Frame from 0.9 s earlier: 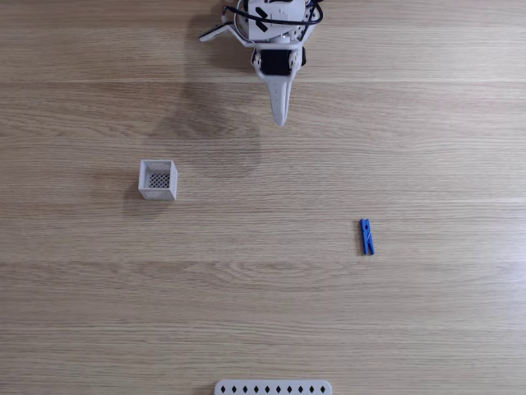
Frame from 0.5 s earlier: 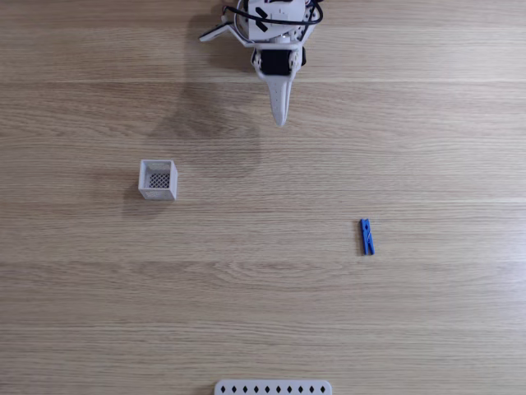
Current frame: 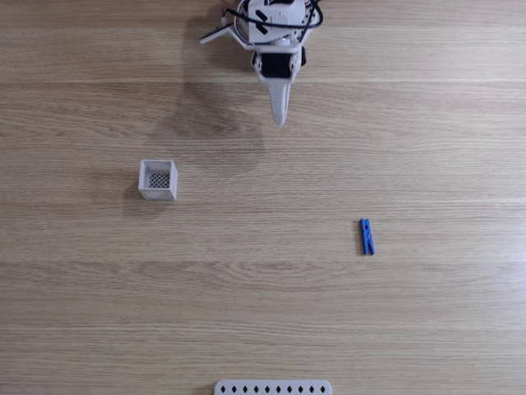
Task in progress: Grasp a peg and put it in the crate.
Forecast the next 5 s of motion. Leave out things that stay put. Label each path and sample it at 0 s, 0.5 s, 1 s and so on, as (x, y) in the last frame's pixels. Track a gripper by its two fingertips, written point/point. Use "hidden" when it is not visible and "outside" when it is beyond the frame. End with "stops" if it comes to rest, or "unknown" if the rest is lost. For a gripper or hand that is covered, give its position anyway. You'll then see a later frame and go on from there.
blue clothes peg: (367, 237) (367, 237) (367, 237) (367, 237) (364, 238) (359, 240) (328, 234) (225, 193) (156, 168) (152, 171) (154, 177)
gripper: (282, 123)/(282, 123) (279, 141)/(279, 141) (323, 196)/(324, 196) (358, 231)/(383, 227) (352, 229)/(379, 225) (357, 226)/(361, 226) (348, 236)/(352, 235) (226, 189)/(230, 189) (162, 162)/(165, 163) (159, 174)/(162, 175) (146, 169)/(156, 176)

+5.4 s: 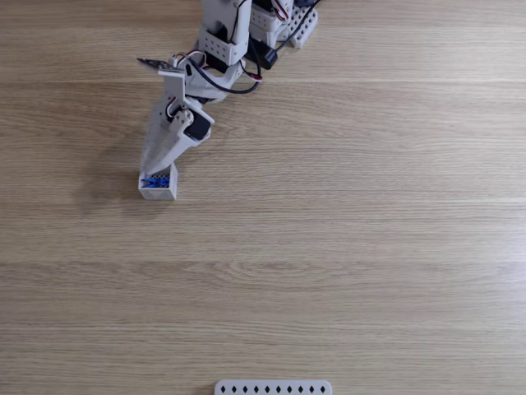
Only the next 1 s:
gripper: (150, 170)/(152, 171) (218, 179)/(219, 179) (258, 130)/(258, 130)

